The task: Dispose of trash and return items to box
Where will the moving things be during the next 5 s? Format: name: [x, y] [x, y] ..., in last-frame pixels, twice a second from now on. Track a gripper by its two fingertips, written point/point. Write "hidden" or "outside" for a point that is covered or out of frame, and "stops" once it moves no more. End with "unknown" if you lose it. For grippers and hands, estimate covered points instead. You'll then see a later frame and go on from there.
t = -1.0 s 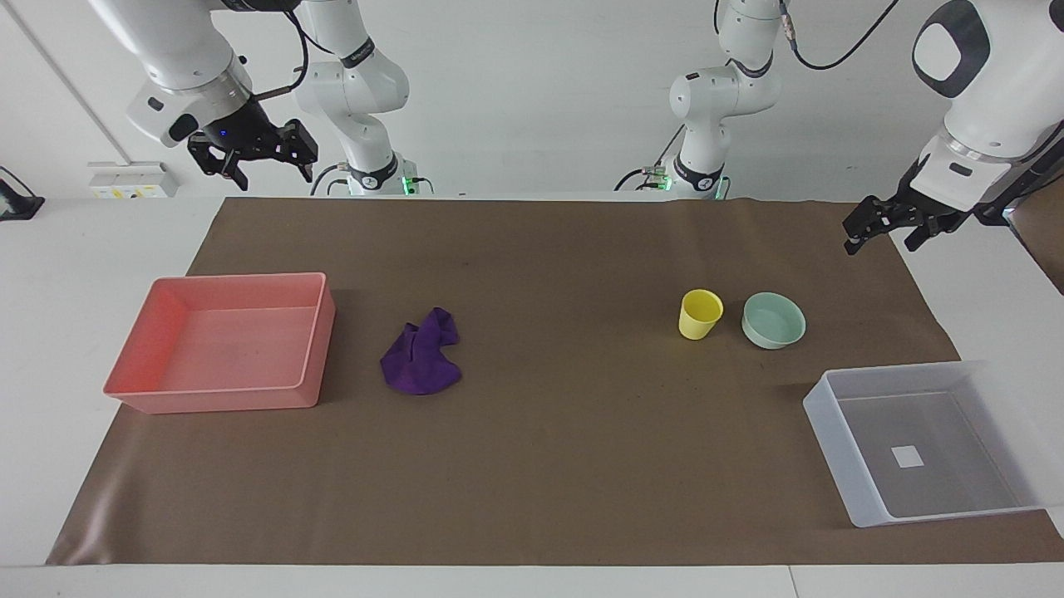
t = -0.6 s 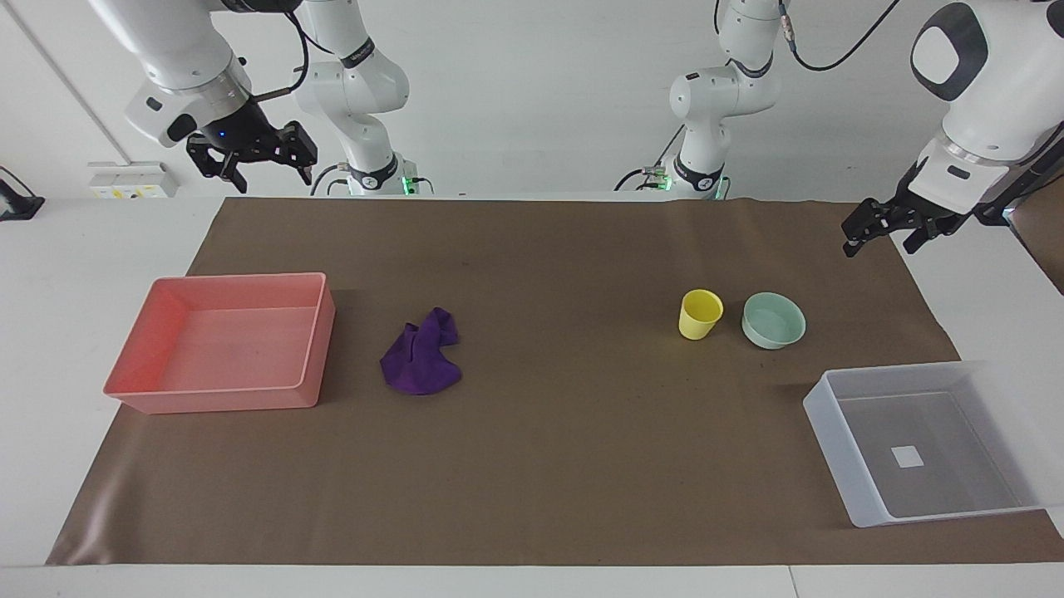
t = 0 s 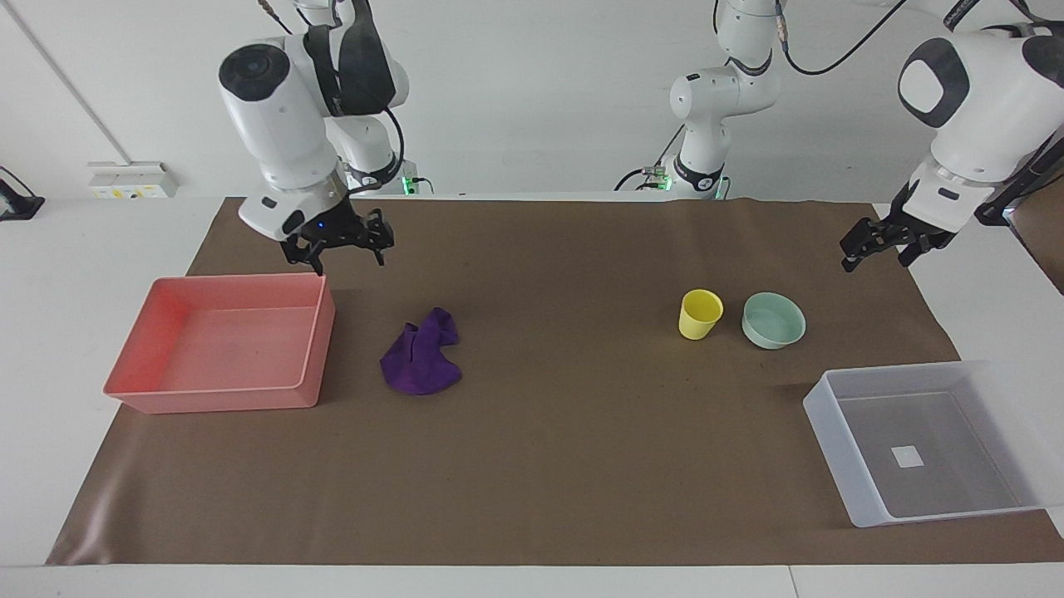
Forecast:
purple cloth: [421, 354] [421, 354] [421, 354] [422, 354] [400, 335] [319, 303] [259, 311] [256, 332] [264, 346] stops
light green bowl: [773, 319] [773, 319] [772, 318] [815, 303] [894, 376] [918, 454] [915, 469] stops
yellow cup: [700, 314] [700, 314] [700, 314] [700, 314] [700, 314] [700, 314] [700, 314] [700, 314] [700, 314] [700, 314] [770, 303]
robot's left gripper: [852, 265]/[904, 260] [786, 306]/[828, 301] [777, 323]/[795, 320] [822, 305]/[824, 304] [917, 367]/[919, 366] [936, 455]/[940, 454] [939, 433]/[979, 418] [800, 299]/[847, 290] [716, 301]/[761, 297] [710, 317]/[727, 315] [773, 299]/[774, 298]
robot's right gripper: [322, 271]/[377, 262] [372, 339]/[421, 330] [391, 356]/[436, 348] [405, 359]/[426, 355] [395, 340]/[400, 340] [304, 292]/[309, 291] [234, 309]/[240, 308] [244, 335]/[250, 334] [228, 334]/[270, 324] [253, 294]/[307, 285] [273, 238]/[329, 230]

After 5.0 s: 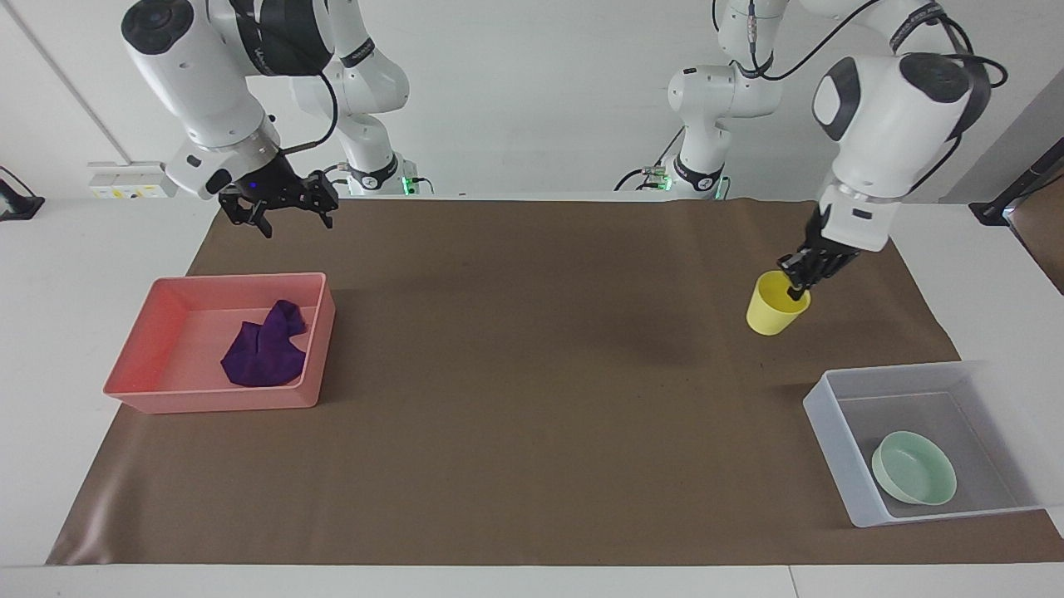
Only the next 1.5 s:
yellow cup: [776, 302] [920, 397] [926, 468] [926, 463]
robot's left gripper: [785, 297]/[786, 297] [938, 391]/[939, 390] [928, 455]/[936, 449] [906, 387]/[948, 370]
robot's right gripper: [272, 234]/[328, 226] [242, 191]/[302, 183] [242, 206]/[303, 198] [243, 211]/[304, 203]

